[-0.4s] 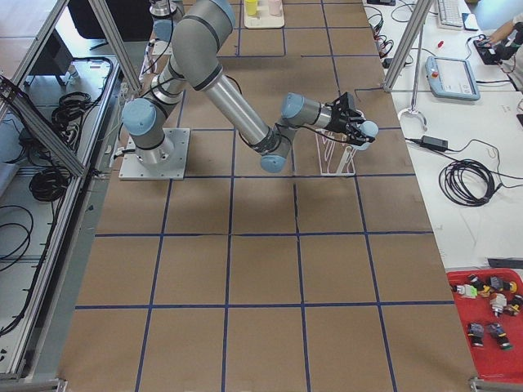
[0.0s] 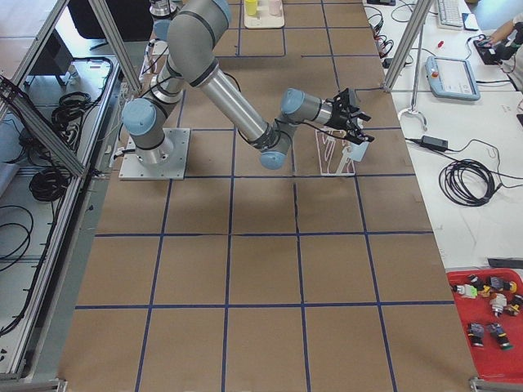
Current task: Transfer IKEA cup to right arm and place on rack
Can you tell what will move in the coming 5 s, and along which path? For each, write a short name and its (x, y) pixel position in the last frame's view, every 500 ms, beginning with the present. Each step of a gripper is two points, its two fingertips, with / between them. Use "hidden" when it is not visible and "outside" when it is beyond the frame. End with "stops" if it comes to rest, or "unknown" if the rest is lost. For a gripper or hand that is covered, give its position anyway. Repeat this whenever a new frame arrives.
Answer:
robot's right gripper: (371, 120)/(373, 140) (368, 108)/(370, 128) (345, 88)/(346, 109) (321, 71)/(322, 91) (300, 63)/(300, 82) (278, 49)/(276, 66) (273, 49)/(271, 65) stops

